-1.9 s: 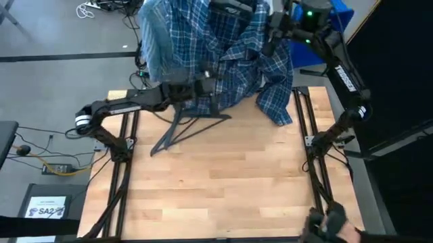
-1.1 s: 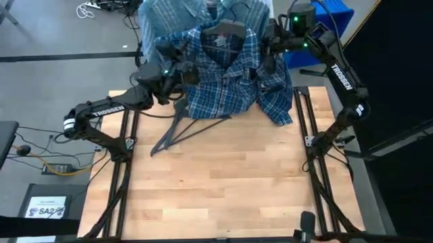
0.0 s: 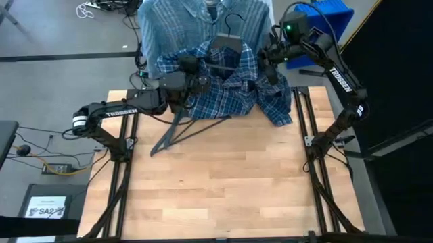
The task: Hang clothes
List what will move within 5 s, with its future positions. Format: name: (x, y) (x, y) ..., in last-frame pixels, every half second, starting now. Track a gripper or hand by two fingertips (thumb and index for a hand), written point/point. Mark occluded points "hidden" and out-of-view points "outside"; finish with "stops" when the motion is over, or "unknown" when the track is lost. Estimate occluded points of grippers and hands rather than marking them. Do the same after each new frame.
blue plaid shirt: (227, 81) (225, 75) (222, 51) (222, 47) (223, 47) (222, 48) (220, 49) (218, 50) (217, 50) (217, 50) (215, 45)
grey hanger: (222, 54) (217, 41) (205, 11) (209, 3) (212, 3) (213, 4) (212, 4) (210, 4) (209, 4) stops
left gripper: (205, 80)/(206, 82) (202, 68)/(204, 71) (190, 41)/(192, 43) (192, 20)/(194, 23) (199, 17)/(201, 20) (204, 20)/(209, 26) (193, 28)/(202, 36) (179, 38)/(191, 47) (199, 76)/(202, 80) (206, 86)/(208, 90) (202, 63)/(204, 65)
right gripper: (254, 63)/(255, 65) (252, 51)/(252, 53) (260, 43)/(260, 45) (259, 48)/(259, 50) (258, 50)/(258, 53) (260, 47)/(260, 51) (274, 37)/(272, 44) (291, 25)/(287, 35) (259, 66)/(260, 72) (239, 84)/(240, 86) (236, 64)/(237, 67)
hand on the left: outside outside outside (147, 226)/(156, 208) (155, 232)/(150, 215) (155, 240)/(144, 231) outside outside outside (196, 242)/(185, 238) (189, 220)/(181, 206)

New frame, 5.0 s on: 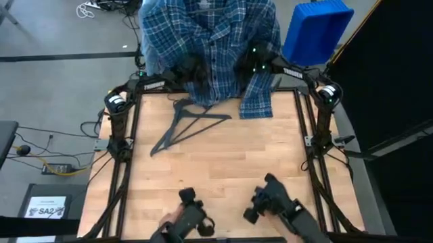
left gripper: (202, 63)/(204, 65) (202, 49)/(204, 52) (204, 53)/(206, 56) (206, 57)/(208, 60) (201, 76)/(203, 78) (201, 90)/(203, 93) stops
right gripper: (236, 64)/(237, 67) (242, 39)/(243, 42) (248, 39)/(250, 42) (255, 40)/(256, 42) (255, 53)/(256, 56) (251, 74)/(252, 77) (253, 69)/(254, 72) (266, 33)/(267, 36) (280, 16)/(280, 18) (279, 26)/(280, 29) (268, 50)/(268, 53)
hand on the left: (189, 220)/(181, 206) (181, 199)/(170, 181) (179, 218)/(168, 204) (178, 238)/(165, 227) outside outside outside outside outside outside outside
hand on the right: (265, 213)/(275, 201) (271, 191)/(283, 178) (282, 196)/(293, 184) (293, 201)/(304, 189) (290, 220)/(301, 207) outside (292, 205)/(303, 194) (302, 181)/(315, 171) (314, 174)/(328, 165) (316, 197)/(330, 187) outside

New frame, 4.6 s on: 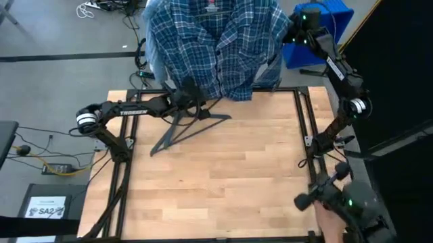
blue plaid shirt: (218, 41) (217, 41) (216, 42) (215, 42) (214, 42) (214, 42) (212, 41) (211, 38) stops
left gripper: (203, 90)/(205, 93) (203, 91)/(205, 94) (203, 92)/(205, 94) (206, 94)/(208, 97) (208, 95)/(210, 97) (204, 88)/(206, 91) (196, 78)/(198, 81) (197, 61)/(199, 64) (200, 50)/(202, 53) (194, 44)/(196, 46) (196, 45)/(198, 48)
right gripper: (279, 30)/(279, 32) (265, 55)/(266, 58) (252, 81)/(252, 84) (254, 90)/(254, 92) (256, 95)/(256, 97) (241, 101)/(241, 103) (229, 85)/(230, 88) (238, 54)/(239, 57) (246, 38)/(247, 41) (248, 36)/(250, 38) (253, 38)/(254, 41)
hand on the left: outside outside outside outside outside (186, 241)/(179, 229) (179, 234)/(169, 221) (187, 216)/(178, 201) (186, 200)/(173, 182) (183, 194)/(168, 176) (184, 200)/(170, 183)
hand on the right: (316, 202)/(330, 192) outside outside outside outside outside outside (266, 198)/(277, 186) (277, 175)/(290, 165) (281, 173)/(294, 163) (286, 179)/(299, 168)

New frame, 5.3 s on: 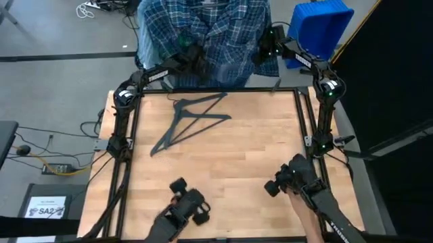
grey hanger: (185, 117) (185, 117) (185, 117) (185, 117) (185, 117) (185, 117) (185, 117) (185, 117) (188, 117) (194, 116) (200, 115)
left gripper: (203, 51)/(205, 54) (210, 79)/(211, 82) (216, 102)/(217, 106) (212, 113)/(215, 118) (195, 114)/(201, 122) (180, 120)/(186, 130) (170, 124)/(177, 134) (170, 123)/(178, 131) (174, 120)/(181, 127) (179, 120)/(184, 125) (184, 120)/(186, 123)
right gripper: (256, 43)/(256, 46) (258, 72)/(258, 75) (257, 97)/(257, 99) (254, 108)/(254, 110) stops

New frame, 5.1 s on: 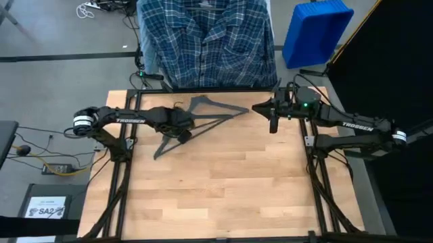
grey hanger: (202, 115) (205, 78) (209, 41) (216, 21) (217, 7) (211, 5) stops
left gripper: (185, 119)/(187, 122) (179, 88)/(181, 91) (172, 57)/(175, 59) (174, 33)/(176, 35) (169, 13)/(171, 15) (163, 9)/(166, 11) (159, 10)/(171, 12) (157, 36)/(170, 39) (177, 98)/(183, 107) (179, 135)/(182, 143) (176, 140)/(178, 146)
right gripper: (252, 107)/(252, 109) (253, 103)/(253, 105) (253, 99)/(253, 101) (254, 96)/(254, 99) (255, 95)/(255, 98) (255, 94)/(255, 97) (255, 91)/(255, 94) (251, 90)/(251, 93) (235, 107)/(235, 109) (224, 123)/(225, 126) (222, 129)/(223, 131)

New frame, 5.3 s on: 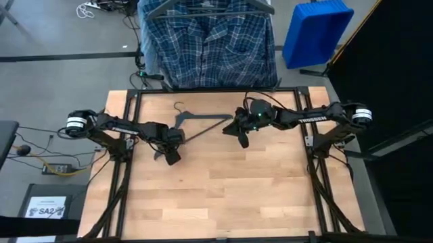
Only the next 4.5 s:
grey hanger: (189, 129) (192, 125) (194, 122) (196, 122) (197, 122) (198, 122) (198, 122) (198, 122) (199, 122) (201, 119)
left gripper: (175, 140)/(177, 144) (175, 137)/(177, 141) (176, 136)/(177, 139) (178, 136)/(179, 143) (179, 137)/(180, 147) (178, 130)/(181, 139) (177, 120)/(183, 129) (178, 118)/(184, 126) (181, 122)/(183, 126) (185, 125)/(185, 128)
right gripper: (222, 130)/(223, 133) (229, 122)/(230, 125) (236, 116)/(237, 118) (238, 116)/(239, 117) (240, 115)/(241, 117) (239, 115)/(240, 117) (237, 115)/(237, 117) (236, 116)/(237, 118) (236, 115)/(237, 117) (237, 112)/(238, 114)

